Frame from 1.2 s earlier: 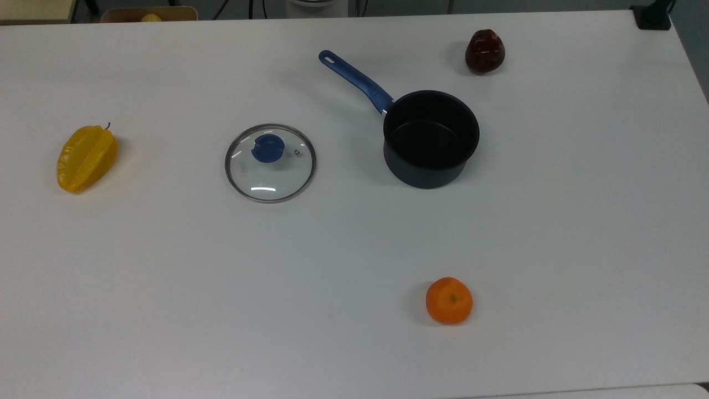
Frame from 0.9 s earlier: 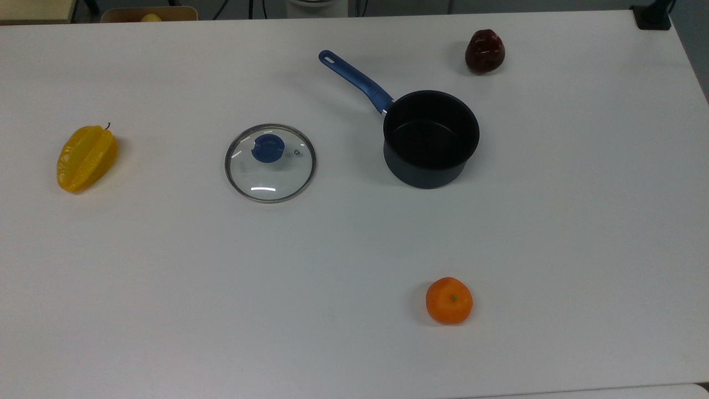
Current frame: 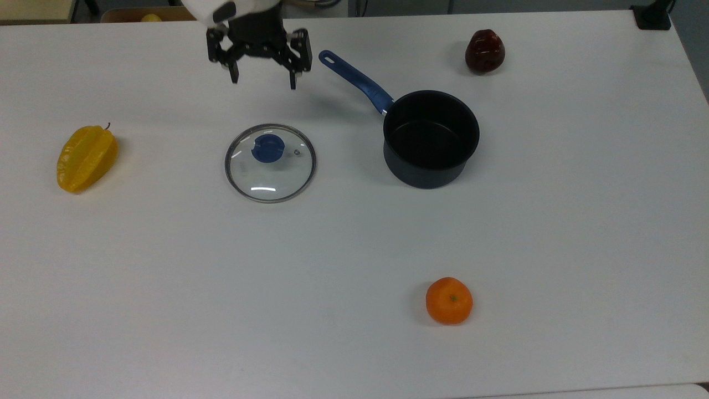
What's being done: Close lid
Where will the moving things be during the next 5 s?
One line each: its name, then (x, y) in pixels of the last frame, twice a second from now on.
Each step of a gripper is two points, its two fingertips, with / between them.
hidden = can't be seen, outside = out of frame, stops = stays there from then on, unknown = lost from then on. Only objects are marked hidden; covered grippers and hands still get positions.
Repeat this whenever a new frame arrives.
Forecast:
glass lid with blue knob: (270, 163) (270, 163) (270, 163) (270, 163) (268, 163) (265, 160) (316, 140) (404, 121) (432, 122) (432, 126) (432, 128)
gripper: (237, 75)/(290, 81) (249, 127)/(297, 131) (250, 145)/(296, 149) (246, 146)/(288, 150) (251, 148)/(281, 152) (245, 149)/(275, 153) (284, 124)/(318, 125) (396, 103)/(429, 100) (420, 107)/(451, 103) (421, 112)/(453, 108) (419, 114)/(450, 111)

